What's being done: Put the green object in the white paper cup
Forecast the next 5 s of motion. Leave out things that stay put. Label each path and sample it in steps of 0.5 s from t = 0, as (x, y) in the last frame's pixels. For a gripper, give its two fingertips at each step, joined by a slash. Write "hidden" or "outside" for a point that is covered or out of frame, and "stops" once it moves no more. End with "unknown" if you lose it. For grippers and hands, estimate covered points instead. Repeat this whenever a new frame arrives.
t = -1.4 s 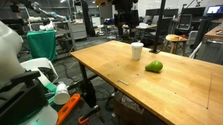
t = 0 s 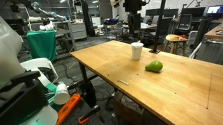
green pear: (155, 66) (155, 66) (155, 66) (155, 66) (155, 66) (155, 64) (155, 53) (153, 37) (143, 33) (138, 36) (137, 42)
gripper: (136, 38)/(132, 34) (136, 48)/(136, 44) (144, 54)/(145, 48) (150, 63)/(151, 56) (156, 70)/(156, 63) (156, 68)/(156, 63) (157, 56)/(156, 51) (157, 38)/(154, 34) (146, 32)/(142, 30) (142, 36)/(138, 33) (143, 42)/(138, 39)

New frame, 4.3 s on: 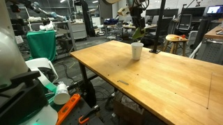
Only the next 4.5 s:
green pear: (139, 33) (137, 40) (137, 44) (137, 47) (136, 51) stops
gripper: (143, 34)/(139, 31) (142, 40)/(137, 38) (144, 43)/(139, 40) (146, 41)/(140, 38) (151, 34)/(145, 31) stops

